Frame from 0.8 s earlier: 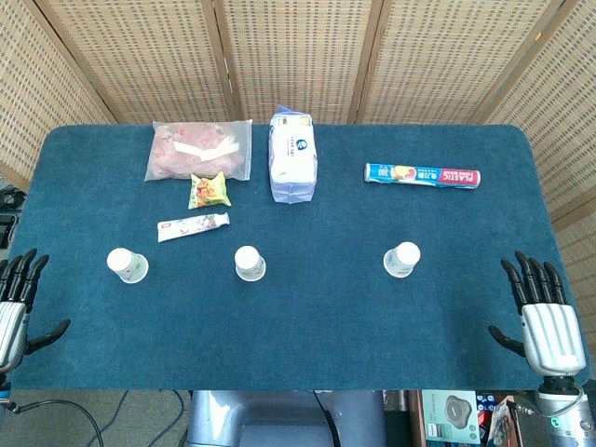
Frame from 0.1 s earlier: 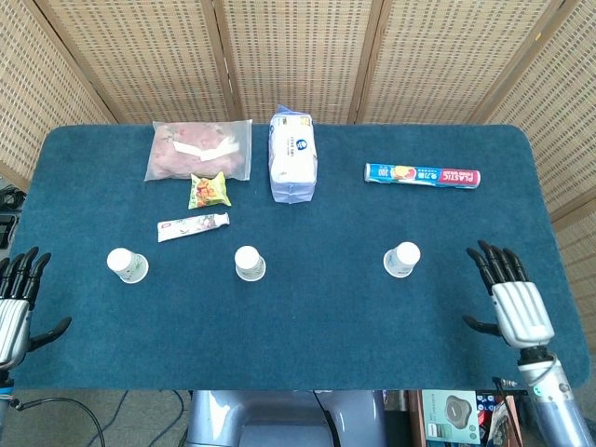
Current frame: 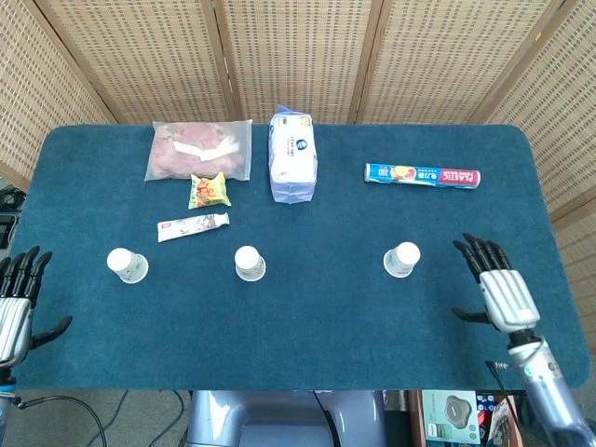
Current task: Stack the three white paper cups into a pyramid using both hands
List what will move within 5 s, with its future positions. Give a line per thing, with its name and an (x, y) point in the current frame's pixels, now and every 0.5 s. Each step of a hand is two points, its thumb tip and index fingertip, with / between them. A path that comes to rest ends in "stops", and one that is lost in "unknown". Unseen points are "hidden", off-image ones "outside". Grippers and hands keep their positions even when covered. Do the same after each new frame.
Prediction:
white paper cup: (401, 260) (401, 260) (399, 260) (361, 259) (302, 262) (280, 263) (283, 263) stops
left robot hand: (71, 318)/(50, 252) (70, 314)/(50, 250) (70, 312)/(49, 247) (72, 313)/(52, 247) (71, 312)/(51, 246) (69, 310)/(49, 244) (69, 309)/(50, 244) (78, 305)/(63, 240) (97, 292)/(92, 228) (108, 284)/(107, 233) (117, 279)/(116, 244)
right robot hand: (453, 310)/(454, 242) (432, 292)/(428, 242) (411, 276)/(404, 241) (371, 271)/(364, 239) (313, 273)/(300, 239) (290, 273)/(274, 239) (295, 273)/(272, 232) (336, 275)/(309, 220) (422, 296)/(409, 238) (449, 312)/(444, 253) (456, 314)/(454, 254)

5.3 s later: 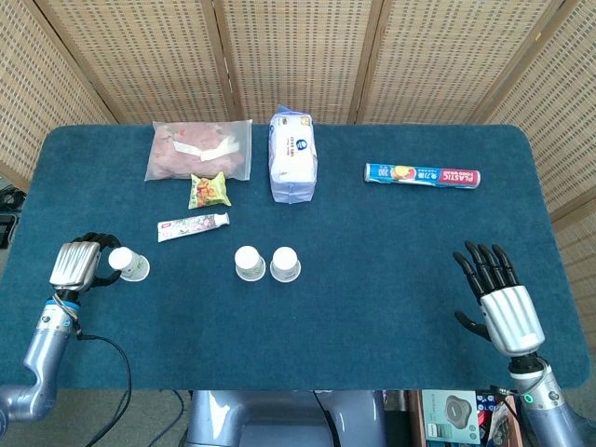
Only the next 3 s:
white paper cup: (129, 264) (149, 258) (219, 251) (249, 251) (261, 252) stops
left robot hand: (120, 273)/(119, 246) (137, 268)/(138, 239) (206, 259)/(215, 228) (238, 257)/(248, 228) (252, 259)/(262, 230) (236, 256)/(246, 216) (209, 249)/(216, 193)
right robot hand: (456, 313)/(454, 253) (457, 313)/(456, 252) (459, 312)/(459, 251) (461, 311)/(462, 249) stops

